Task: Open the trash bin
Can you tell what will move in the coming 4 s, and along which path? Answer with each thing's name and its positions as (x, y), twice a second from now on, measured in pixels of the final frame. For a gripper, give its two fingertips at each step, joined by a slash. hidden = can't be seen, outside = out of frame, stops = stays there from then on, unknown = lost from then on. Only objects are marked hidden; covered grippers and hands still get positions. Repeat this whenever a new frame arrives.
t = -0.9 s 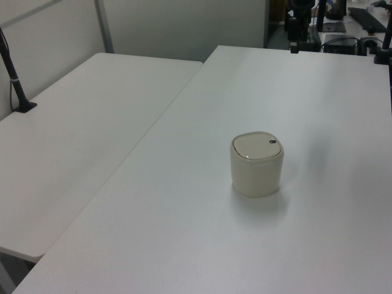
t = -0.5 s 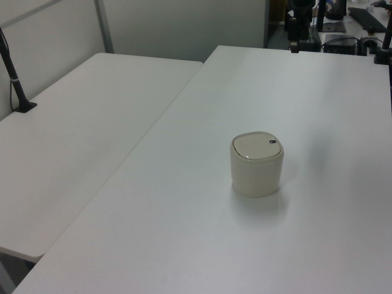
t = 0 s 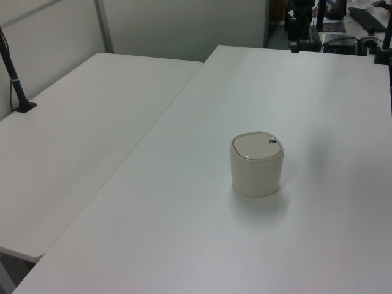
gripper: (304, 40)/(295, 53) (304, 41)/(295, 53) (301, 49)/(294, 61) (286, 71)/(287, 74) (270, 110)/(270, 110) (269, 135)/(269, 135) (262, 145)/(262, 145) (268, 123)/(269, 123) (291, 63)/(291, 69)

